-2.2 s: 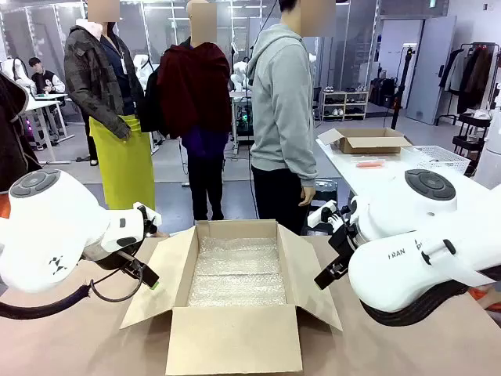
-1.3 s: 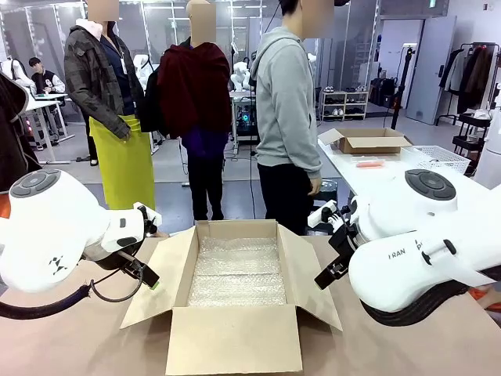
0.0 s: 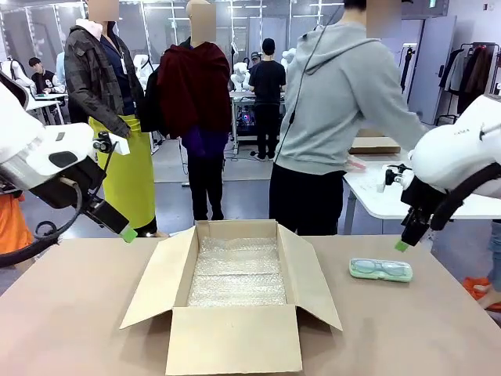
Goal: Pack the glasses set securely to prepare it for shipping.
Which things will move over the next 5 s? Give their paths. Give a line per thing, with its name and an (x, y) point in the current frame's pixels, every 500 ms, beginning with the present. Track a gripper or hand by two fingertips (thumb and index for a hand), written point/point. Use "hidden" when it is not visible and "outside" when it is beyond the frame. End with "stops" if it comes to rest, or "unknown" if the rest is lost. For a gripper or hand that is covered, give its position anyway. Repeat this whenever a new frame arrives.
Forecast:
green glasses case: (380, 270) (380, 270) (380, 270) (380, 270) (380, 270) (380, 269) (380, 269) (380, 259) (379, 244) (377, 233) (361, 228)
pink glasses case: (354, 164) (358, 146) (355, 138) (350, 132) (346, 129) (342, 130) (339, 130) (339, 133) (343, 138) (345, 141) (348, 142)
human hand on the left: outside outside outside (349, 124)/(352, 128) (347, 124)/(350, 129) (343, 125)/(348, 130) (340, 125)/(345, 130) (339, 128)/(344, 134) (340, 133)/(343, 140) (346, 137)/(346, 144) (355, 141)/(354, 149)
human hand on the right: (348, 160)/(353, 165) outside outside (341, 115)/(348, 119) (339, 117)/(345, 122) (336, 121)/(341, 126) (332, 124)/(337, 131) outside outside outside outside
robot's right gripper: (405, 228)/(399, 249) (401, 229)/(399, 249) (399, 233)/(398, 253) (389, 248)/(393, 267) (386, 256)/(391, 273) (381, 263)/(384, 280) (377, 271)/(379, 283) (375, 264)/(376, 275) (374, 234)/(378, 245) (373, 235)/(377, 246) (357, 226)/(361, 237)

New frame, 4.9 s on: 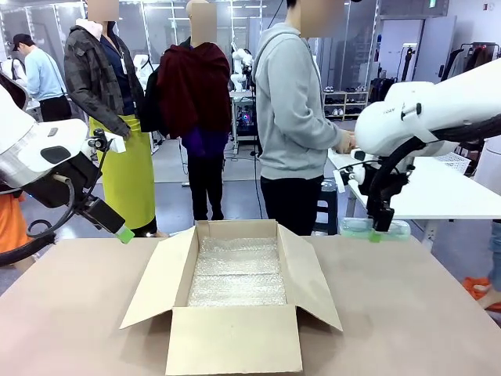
green glasses case: (375, 230) (308, 223) (258, 228) (249, 242) (240, 256) (238, 261) stops
human hand on the left: (354, 138)/(353, 146) (359, 149)/(355, 155) outside outside outside outside outside outside outside outside (326, 175)/(323, 184)
human hand on the right: outside (366, 147)/(370, 152) outside outside outside outside outside outside outside outside (335, 176)/(329, 189)
robot's right gripper: (367, 230)/(372, 241) (298, 224)/(302, 234) (257, 229)/(259, 239) (240, 241)/(239, 251) (237, 256)/(236, 267) (237, 257)/(236, 272) (237, 253)/(235, 270) (237, 253)/(236, 270) (238, 254)/(236, 270) (243, 229)/(240, 244) (278, 212)/(270, 227)

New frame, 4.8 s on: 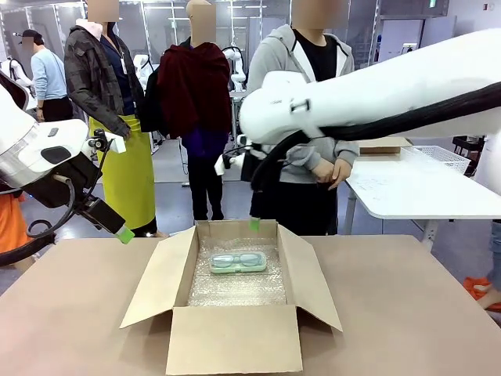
pink glasses case: hidden hidden (313, 183) (317, 183) (322, 182) (325, 181) (322, 182) (319, 183) stops
human hand on the left: (333, 170)/(330, 181) (315, 182)/(312, 190) (314, 186)/(311, 195) (317, 188)/(314, 197) (323, 186)/(319, 196) (325, 185)/(321, 194) (323, 186)/(319, 195) (319, 187)/(315, 196) (320, 186)/(316, 196) (319, 185)/(315, 194) (319, 182)/(317, 192)
human hand on the right: (335, 176)/(329, 189) outside (319, 193)/(319, 199) (322, 193)/(322, 199) (327, 191)/(327, 198) (329, 190)/(329, 197) (327, 191)/(327, 197) (323, 192)/(323, 199) (321, 191)/(321, 198) (321, 189)/(322, 196) (324, 186)/(326, 192)
robot's right gripper: (260, 213)/(255, 228) (309, 220)/(297, 237) (353, 237)/(337, 257) (385, 212)/(365, 226) stops

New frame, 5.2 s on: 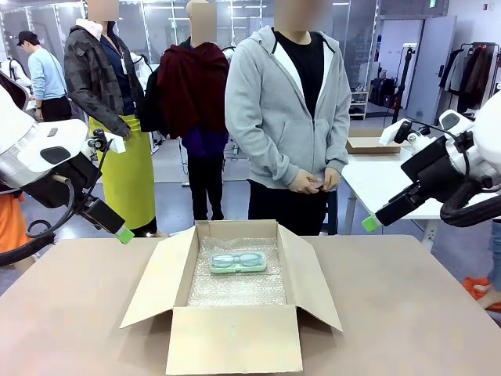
pink glasses case: (317, 183) (326, 180) (329, 179) (332, 179) (333, 179) (331, 179) (332, 181) (338, 180) (346, 178) (351, 179) (350, 183)
human hand on the left: (320, 180)/(318, 191) (322, 183)/(321, 192) (323, 183)/(326, 192) (326, 183)/(329, 192) (325, 183)/(327, 192) (323, 182)/(325, 192) (324, 182)/(323, 193) (329, 181)/(327, 192) (338, 179)/(335, 190) (342, 180)/(341, 191) (343, 183)/(344, 195)
human hand on the right: (326, 184)/(327, 190) (341, 174)/(337, 186) (341, 172)/(339, 184) (345, 170)/(343, 183) (346, 170)/(345, 183) (345, 169)/(343, 183) (346, 170)/(344, 184) (352, 170)/(350, 184) (360, 169)/(357, 182) (364, 169)/(361, 183) (362, 174)/(361, 187)

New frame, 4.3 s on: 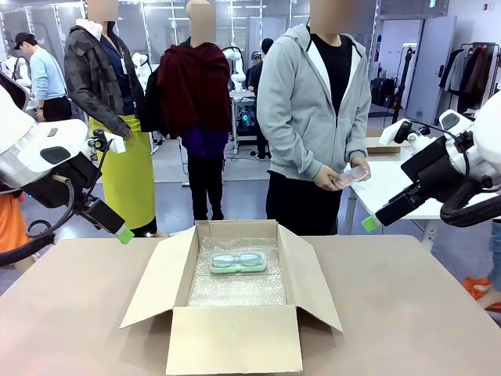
pink glasses case: (351, 177) (350, 181) (350, 185) (354, 195) (364, 219) (376, 255) (385, 272) stops
human hand on the left: (341, 179)/(339, 190) (343, 182)/(343, 193) (344, 184)/(347, 197) (350, 190)/(357, 203) (359, 211)/(365, 226) (367, 243)/(365, 262) (375, 260)/(367, 279) (370, 262)/(350, 276) (351, 238)/(337, 249) (331, 214)/(324, 222) (353, 190)/(349, 198)
human hand on the right: (364, 168)/(361, 181) (363, 172)/(361, 185) (362, 177)/(361, 190) (359, 182)/(361, 193) (355, 186)/(361, 192) (352, 184)/(358, 190) (348, 182)/(353, 188) (346, 179)/(351, 184) (347, 170)/(353, 174) (349, 161)/(355, 164) (347, 158)/(354, 162)
robot's right gripper: (386, 213)/(365, 227) (386, 213)/(365, 227) (386, 213)/(365, 227) (386, 213)/(365, 227) (386, 213)/(365, 227) (386, 213)/(365, 227) (386, 213)/(365, 227) (386, 213)/(365, 227) (390, 217)/(370, 232) (412, 219)/(392, 231) (411, 217)/(390, 224)

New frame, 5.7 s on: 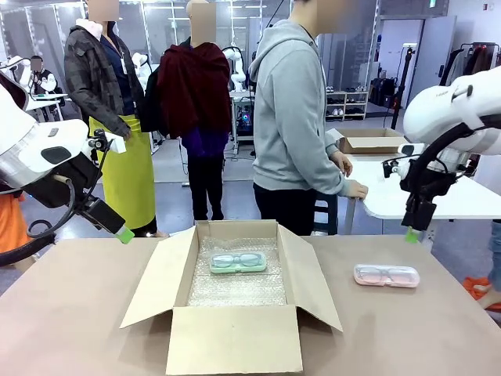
pink glasses case: (386, 276) (386, 276) (386, 276) (386, 276) (386, 276) (386, 276) (387, 275) (392, 260) (395, 246) (393, 240) (375, 228)
human hand on the left: (366, 189)/(364, 197) (364, 165)/(365, 173) (370, 173)/(369, 183) (373, 179)/(371, 189) (377, 184)/(373, 195) (380, 190)/(375, 201) (388, 183)/(385, 193) (387, 176)/(385, 185) (382, 170)/(381, 179) (380, 164)/(380, 173) (369, 146)/(373, 154)
human hand on the right: (343, 168)/(348, 175) (337, 153)/(343, 157) (340, 143)/(345, 149) (351, 150)/(356, 155) (362, 157)/(367, 161) (373, 164)/(377, 167) outside (360, 133)/(367, 132) outside outside outside
robot's right gripper: (406, 228)/(407, 242) (396, 224)/(404, 244) (398, 228)/(406, 247) (388, 244)/(396, 265) (385, 261)/(394, 283) (381, 266)/(389, 289) (381, 276)/(386, 288) (384, 265)/(391, 279) (385, 238)/(393, 251) (385, 240)/(393, 252) (347, 219)/(353, 232)

